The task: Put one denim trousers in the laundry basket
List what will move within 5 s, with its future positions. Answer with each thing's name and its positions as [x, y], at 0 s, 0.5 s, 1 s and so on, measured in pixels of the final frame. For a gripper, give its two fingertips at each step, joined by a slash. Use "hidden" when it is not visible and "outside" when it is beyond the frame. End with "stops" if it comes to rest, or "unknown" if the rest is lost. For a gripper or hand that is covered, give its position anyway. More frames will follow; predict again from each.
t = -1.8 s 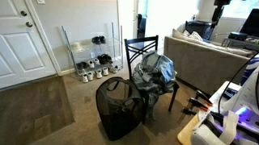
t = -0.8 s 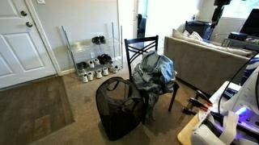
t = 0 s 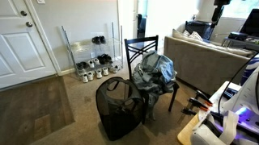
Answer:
gripper: [215, 25]/[212, 28] [197, 27]/[194, 30] [185, 35]/[181, 38] [184, 36]/[180, 38] [182, 36]/[178, 39] [174, 37]/[170, 40] [171, 40]/[167, 42] [165, 44]/[161, 45] [163, 46]/[160, 48] [163, 47]/[159, 48] [160, 56]/[156, 56]

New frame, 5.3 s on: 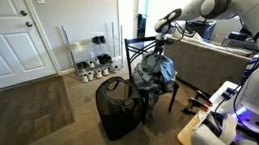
blue denim trousers: [157, 66] [157, 66] [157, 66] [157, 66] [157, 66] [157, 66] [157, 66] [157, 63] [156, 55] [151, 54] [144, 58]
gripper: [160, 57]/[156, 57] [162, 55]/[158, 57] [162, 56]/[159, 58] [163, 55]/[159, 58] [162, 59]/[159, 61] [160, 59]/[158, 59] [159, 58]/[158, 58] [158, 53]/[158, 53] [158, 39]/[157, 39] [152, 34]/[152, 34] [142, 39]/[142, 39]

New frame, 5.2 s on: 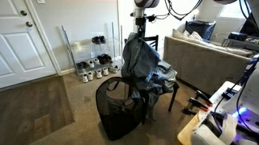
blue denim trousers: [142, 59] [139, 63] [137, 67] [132, 66] [124, 62] [117, 59] [124, 66] [130, 73] [130, 77] [129, 79] [129, 80]
gripper: [140, 42]/[140, 42] [135, 48]/[135, 48] [130, 52]/[130, 52] [128, 59]/[129, 59] [120, 54]/[121, 54] [110, 36]/[111, 36] [121, 42]/[121, 43] [129, 54]/[129, 54] [128, 59]/[129, 59] [127, 62]/[127, 62] [126, 61]/[127, 62]

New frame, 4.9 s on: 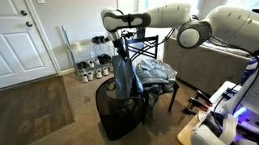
blue denim trousers: [129, 80] [129, 80] [128, 81] [128, 81] [125, 83] [125, 88] [128, 92] [130, 96] [132, 98] stops
gripper: [126, 61]/[127, 62] [126, 62]/[127, 62] [126, 62]/[127, 63] [125, 63]/[126, 63] [120, 64]/[121, 65] [116, 67]/[117, 67] [114, 65]/[120, 67] [113, 64]/[121, 66] [114, 68]/[121, 70] [125, 72]/[130, 73] [135, 72]/[137, 74]

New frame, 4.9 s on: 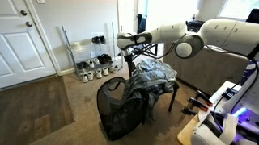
blue denim trousers: [132, 98] [132, 98] [132, 98] [132, 98] [132, 98] [131, 98] [131, 97] [130, 96] [127, 97] [125, 101] [123, 104]
gripper: [133, 71]/[135, 74] [137, 72]/[138, 74] [135, 70]/[135, 74] [142, 72]/[140, 77] [145, 74]/[143, 78] [145, 75]/[144, 77] [143, 74]/[142, 75] [139, 73]/[139, 73] [125, 71]/[125, 71] [119, 76]/[119, 76] [117, 73]/[117, 73]

